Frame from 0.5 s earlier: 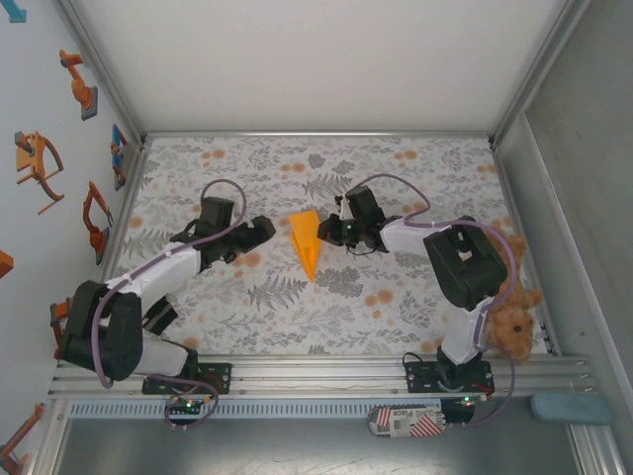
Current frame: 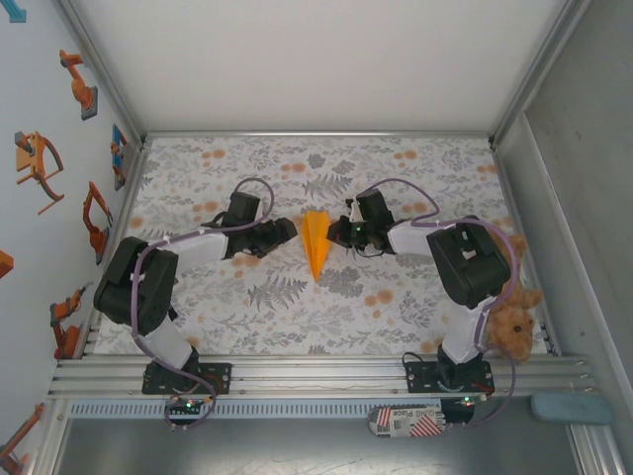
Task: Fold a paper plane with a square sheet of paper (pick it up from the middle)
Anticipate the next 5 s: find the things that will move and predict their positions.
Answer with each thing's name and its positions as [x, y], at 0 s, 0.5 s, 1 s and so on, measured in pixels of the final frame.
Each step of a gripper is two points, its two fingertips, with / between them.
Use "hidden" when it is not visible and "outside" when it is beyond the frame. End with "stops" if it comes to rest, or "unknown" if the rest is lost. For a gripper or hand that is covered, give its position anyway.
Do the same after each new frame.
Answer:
orange paper plane: [315, 239] [316, 239] [316, 239] [316, 236] [314, 237] [312, 238] [310, 239] [310, 240] [310, 240] [313, 239] [323, 227]
robot's left gripper: [279, 244]/[296, 235] [300, 236]/[305, 232] [305, 234]/[306, 233] [297, 229]/[297, 229] [295, 235]/[295, 235] [295, 234]/[295, 234] [296, 234]/[296, 234] [296, 235]/[296, 235] [296, 236]/[296, 236] [295, 236]/[297, 235] [256, 227]/[277, 216]
robot's right gripper: [327, 235]/[327, 235] [327, 235]/[327, 235] [327, 235]/[328, 235] [333, 231]/[333, 231] [336, 237]/[339, 238] [329, 238]/[337, 240] [307, 248]/[320, 248] [301, 251]/[316, 250] [306, 253]/[316, 252] [309, 253]/[314, 253] [325, 236]/[325, 236]

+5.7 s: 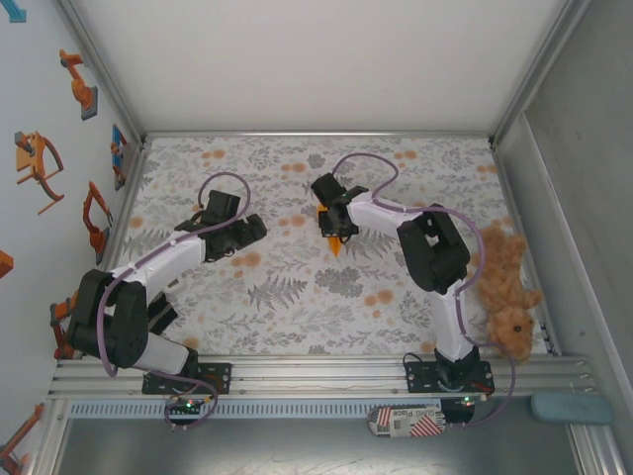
orange paper plane: [329, 224] [327, 223] [325, 214] [325, 206] [327, 206] stops
robot's left gripper: [228, 243]/[258, 230] [229, 245]/[258, 233] [229, 245]/[258, 233] [229, 245]/[258, 233] [229, 247]/[259, 234] [230, 245]/[259, 233] [217, 231]/[249, 219] [161, 230]/[196, 216] [155, 232]/[190, 222] [171, 223]/[205, 220] [176, 226]/[209, 223]
robot's right gripper: [332, 230]/[337, 230] [329, 230]/[339, 230] [328, 224]/[339, 223] [328, 215]/[339, 214] [327, 214]/[340, 214] [327, 212]/[341, 212] [337, 191]/[356, 191] [415, 199]/[452, 204] [434, 216]/[469, 222] [430, 218]/[463, 222] [427, 220]/[460, 224]

